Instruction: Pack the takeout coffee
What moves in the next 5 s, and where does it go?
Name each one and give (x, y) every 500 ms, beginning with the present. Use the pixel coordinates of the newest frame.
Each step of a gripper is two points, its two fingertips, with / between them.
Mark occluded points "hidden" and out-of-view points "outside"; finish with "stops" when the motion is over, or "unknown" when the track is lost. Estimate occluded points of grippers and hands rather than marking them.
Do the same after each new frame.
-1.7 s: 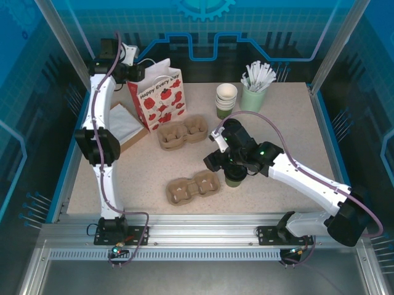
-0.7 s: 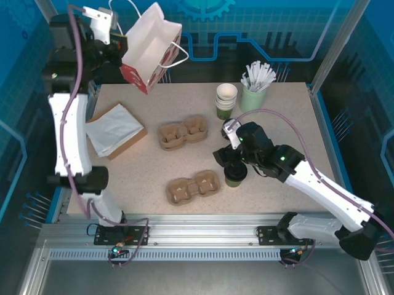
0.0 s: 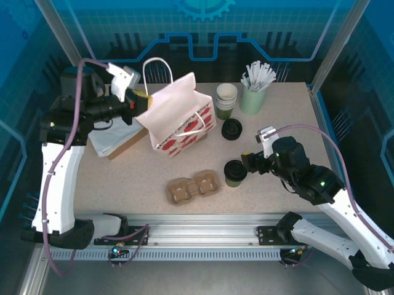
red and white paper bag: (179, 117) (181, 135) (183, 143) (184, 139) (185, 136) (187, 137) (187, 140) stops
robot's left gripper: (151, 98)/(151, 98) (159, 119)/(159, 120) (166, 121)/(166, 121) (167, 114)/(167, 114) (165, 106)/(165, 106) (169, 111)/(170, 111) (171, 115)/(171, 115) (158, 107)/(170, 115) (179, 172)/(184, 185) (187, 190)/(190, 201) (188, 185)/(192, 195)
robot's right gripper: (246, 153)/(265, 144) (244, 157)/(262, 149) (243, 159)/(261, 151) (241, 160)/(259, 152) (240, 160)/(258, 152) (238, 160)/(256, 152) stops

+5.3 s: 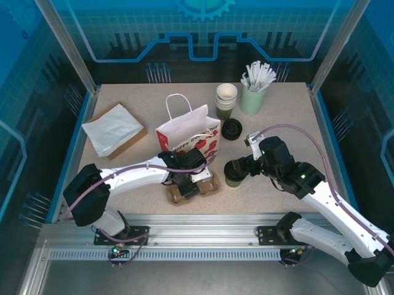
brown cardboard cup carrier: (193, 187) (193, 187) (193, 187) (194, 187) (194, 187) (195, 189) (205, 179) (207, 151) (194, 120) (184, 94) (187, 102)
robot's left gripper: (189, 183)/(193, 192) (190, 180)/(195, 190) (191, 183)/(195, 191) (191, 184)/(195, 192) (191, 184)/(195, 191) (193, 185)/(195, 190) (201, 181)/(203, 186) (212, 131)/(214, 137) (179, 89)/(184, 93) (178, 95)/(183, 98) (183, 102)/(187, 106)
robot's right gripper: (237, 159)/(255, 151) (237, 159)/(255, 151) (237, 159)/(254, 151) (237, 160)/(254, 151) (236, 160)/(254, 151) (236, 160)/(254, 152) (243, 147)/(262, 140) (243, 122)/(261, 117) (212, 114)/(226, 109) (203, 120)/(211, 117) (208, 117)/(211, 116)

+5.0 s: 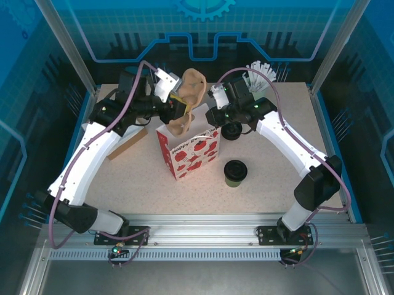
brown cardboard cup carrier: (187, 102) (190, 109) (188, 116) (186, 122) (186, 125) (187, 126) (187, 128) (187, 129) (187, 131) stops
robot's left gripper: (183, 103)/(187, 106) (186, 109)/(190, 112) (185, 115)/(188, 118) (184, 121)/(187, 125) (184, 125)/(187, 128) (185, 127)/(188, 130) (184, 128)/(187, 132) (184, 129)/(187, 133) (184, 129)/(187, 133) stops
robot's right gripper: (208, 117)/(211, 116) (208, 117)/(211, 116) (209, 116)/(212, 115) (211, 114)/(214, 113) (213, 112)/(216, 112) stops

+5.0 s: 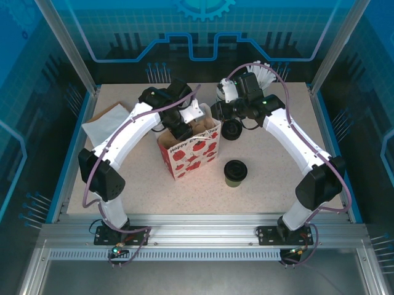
robot's left gripper: (185, 132)/(188, 136) (185, 136)/(188, 140) (184, 139)/(188, 143) (187, 143)/(191, 148) (186, 148)/(191, 154) (186, 153)/(192, 160) (186, 150)/(195, 159) (187, 134)/(197, 144) (187, 111)/(199, 123) (187, 104)/(200, 113) (201, 147)/(210, 156)
robot's right gripper: (212, 112)/(217, 110) (219, 110)/(230, 107) (225, 122)/(237, 118) (227, 126)/(240, 122) (227, 128)/(241, 124) (227, 129)/(241, 125) (227, 130)/(241, 126) (227, 130)/(241, 126) (229, 129)/(243, 124) (240, 156)/(255, 154) (236, 166)/(249, 166)

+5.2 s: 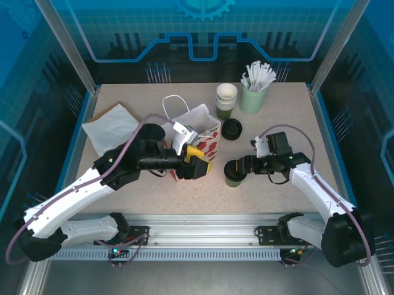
green coffee cup with black lid: (235, 173) (232, 174) (224, 176) (221, 179) (217, 181) stops
robot's left gripper: (204, 155)/(212, 165) (206, 168)/(214, 178) (204, 170)/(213, 180) (205, 178)/(215, 190) (213, 170)/(223, 188) (210, 170)/(219, 189) stops
robot's right gripper: (237, 166)/(248, 166) (235, 167)/(243, 167) (228, 170)/(235, 171) (219, 174)/(228, 174) (243, 154)/(257, 154) (246, 153)/(260, 154) stops

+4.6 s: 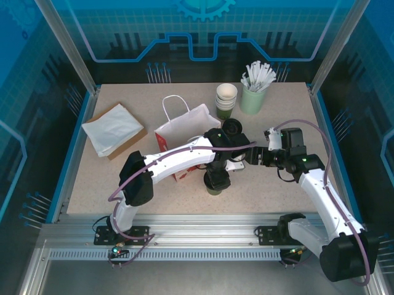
green coffee cup with black lid: (214, 181) (214, 181) (214, 181) (214, 181) (214, 181) (217, 178) (227, 164) (206, 117) (169, 115) (173, 122) (178, 129)
robot's left gripper: (212, 171)/(218, 186) (212, 170)/(218, 186) (212, 170)/(218, 187) (212, 170)/(218, 187) (211, 171)/(218, 186) (209, 170)/(216, 185) (217, 152)/(224, 168) (187, 108)/(199, 123) (154, 109)/(168, 120) (162, 117)/(174, 129) (170, 121)/(180, 133)
robot's right gripper: (247, 154)/(261, 155) (246, 154)/(260, 155) (246, 155)/(260, 155) (246, 155)/(260, 155) (246, 155)/(260, 155) (246, 155)/(260, 156) (249, 149)/(264, 150) (243, 145)/(258, 144) (215, 120)/(229, 117) (207, 120)/(217, 117) (210, 119)/(216, 117)

